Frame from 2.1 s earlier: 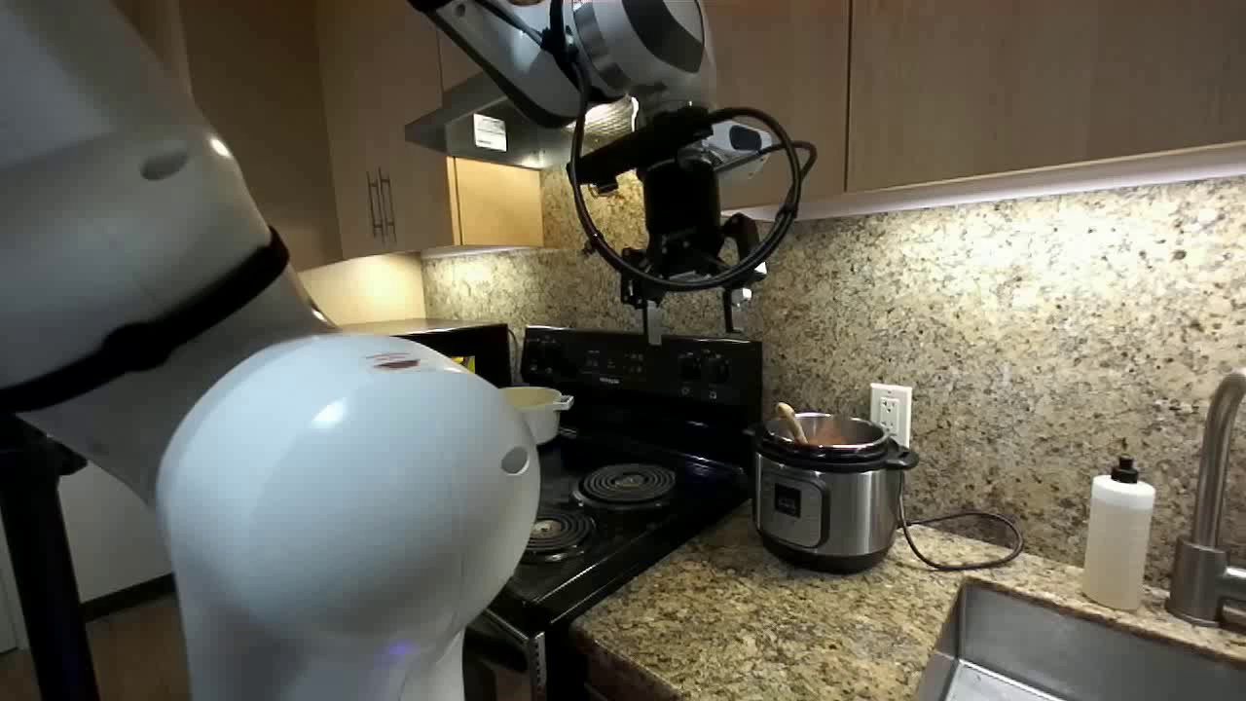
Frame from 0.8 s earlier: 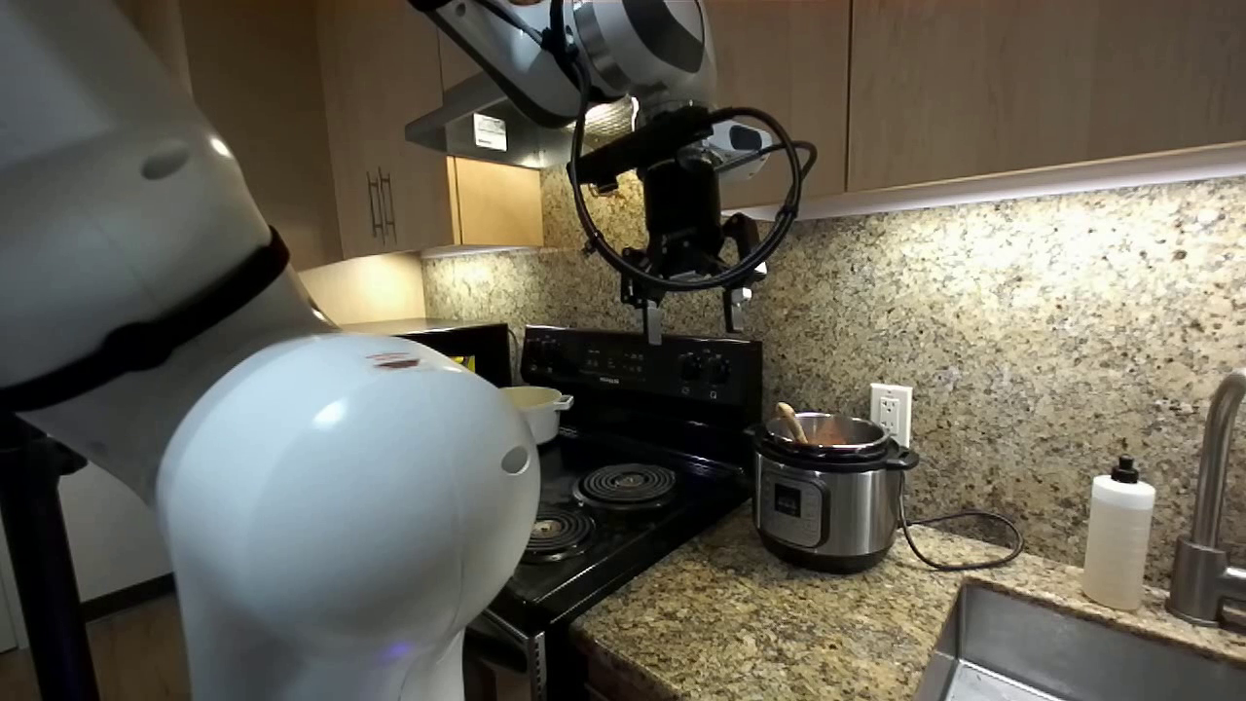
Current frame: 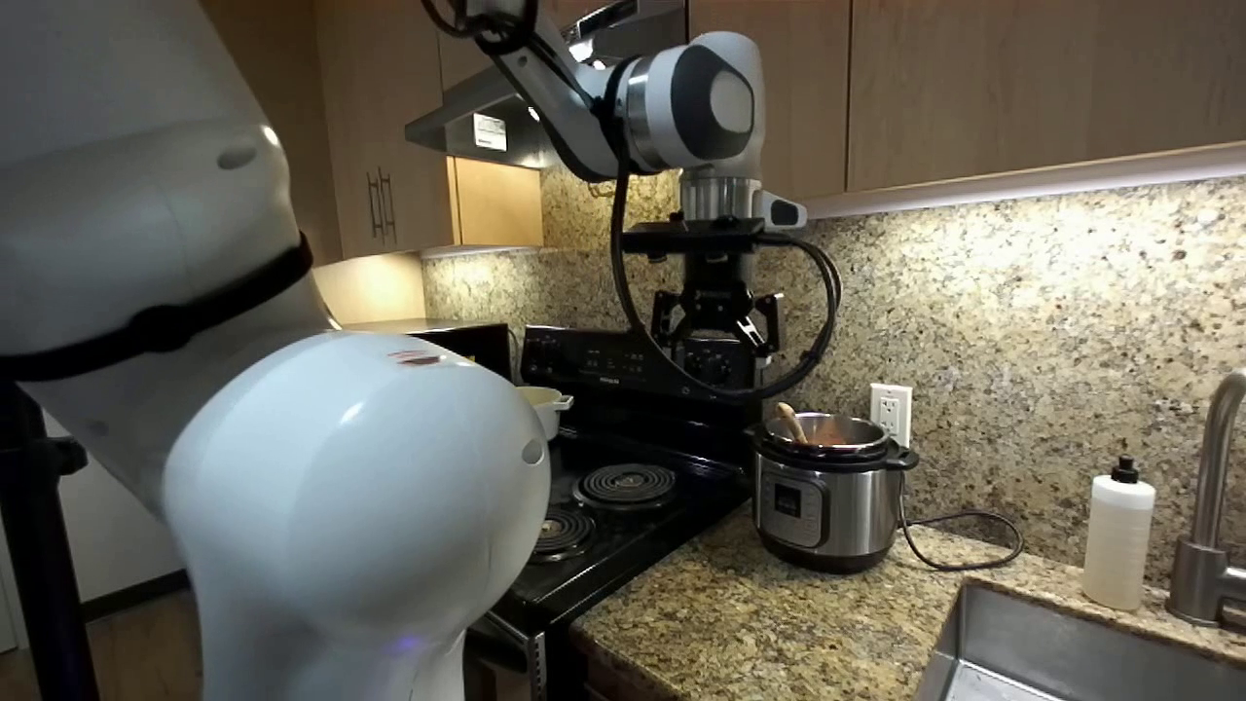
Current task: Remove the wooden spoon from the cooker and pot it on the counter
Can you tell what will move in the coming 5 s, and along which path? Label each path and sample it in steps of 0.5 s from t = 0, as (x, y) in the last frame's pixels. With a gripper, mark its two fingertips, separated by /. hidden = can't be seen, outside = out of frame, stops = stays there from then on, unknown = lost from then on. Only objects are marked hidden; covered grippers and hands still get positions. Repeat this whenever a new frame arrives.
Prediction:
wooden spoon: (806, 444) (806, 444) (806, 444) (806, 444) (806, 444) (806, 444) (806, 444) (806, 444) (807, 444) (809, 441) (812, 418)
gripper: (751, 389)/(681, 380) (758, 401)/(689, 387) (774, 401)/(719, 380) (759, 418)/(712, 394) (789, 425)/(738, 404) (807, 431)/(754, 412) (819, 432)/(765, 413) (809, 440)/(772, 426) (799, 431)/(785, 426) (799, 431)/(786, 426) (805, 409)/(791, 404)

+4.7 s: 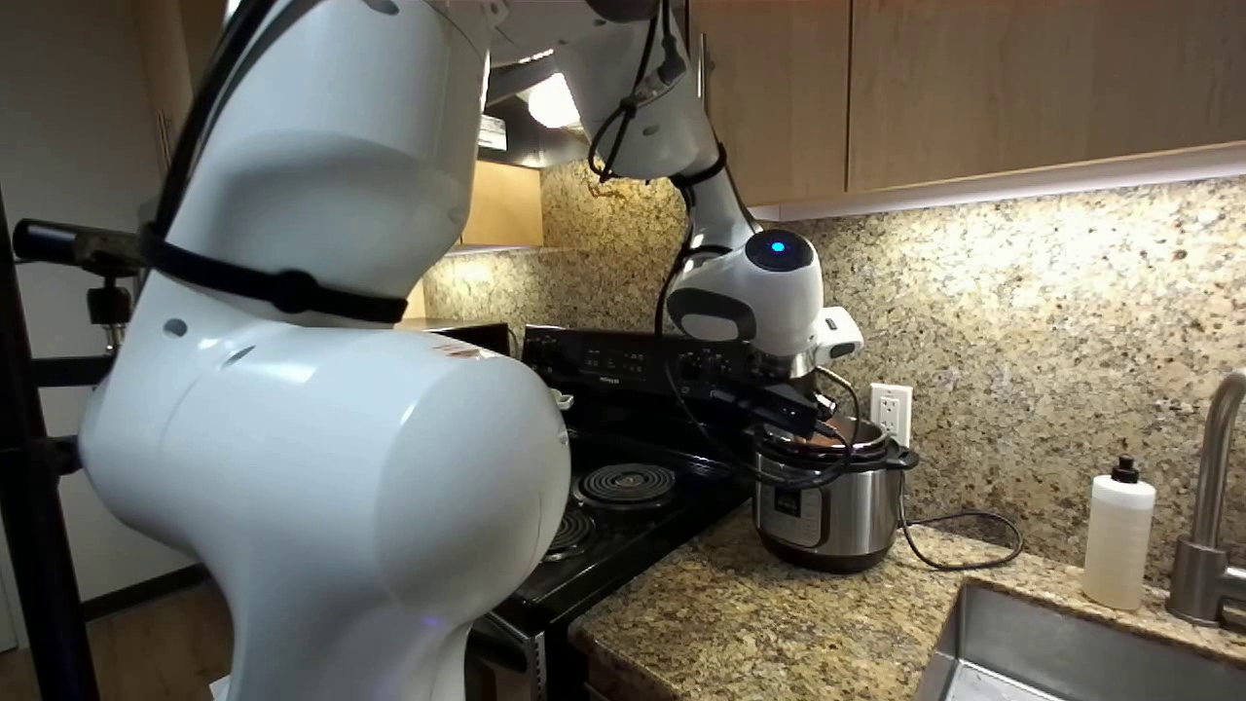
wooden spoon: (810, 440) (813, 407) (805, 383) (778, 384) (738, 397) (715, 424) (713, 470) (747, 532) (742, 560) (738, 556) (738, 550)
gripper: (799, 430)/(786, 424) (808, 393)/(793, 388) (805, 363)/(790, 359) (781, 372)/(764, 367) (745, 382)/(727, 376) (720, 414)/(702, 407) (732, 456)/(714, 447) (770, 522)/(749, 512) (759, 548)/(739, 538) (750, 540)/(732, 530) (747, 535)/(730, 525)

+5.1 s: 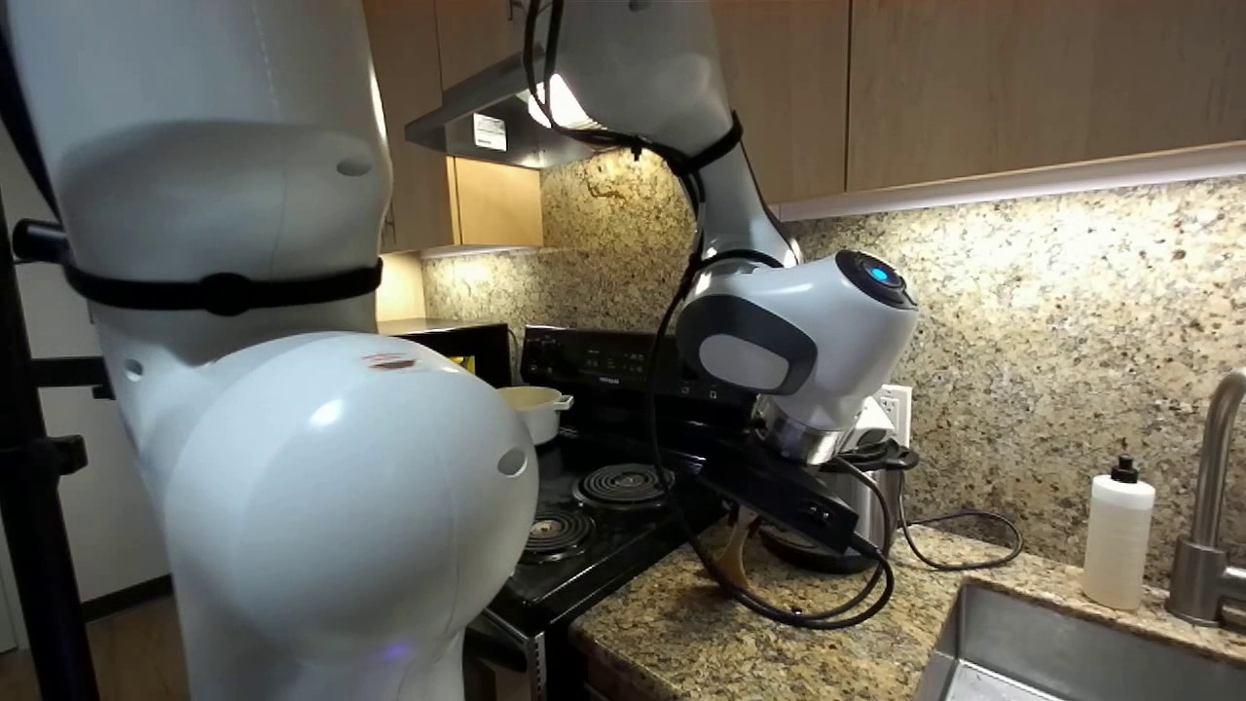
wooden spoon: (738, 549) (738, 546) (738, 543) (731, 567) (725, 590) (721, 606) stops
gripper: (749, 532)/(732, 523) (752, 514)/(736, 506) (746, 540)/(730, 532) (734, 610)/(718, 601) (710, 664)/(693, 655) (715, 666)/(704, 660) (728, 659)/(712, 650) (749, 664)/(700, 638) (761, 654)/(694, 619) (769, 620)/(695, 587) (805, 561)/(724, 544)

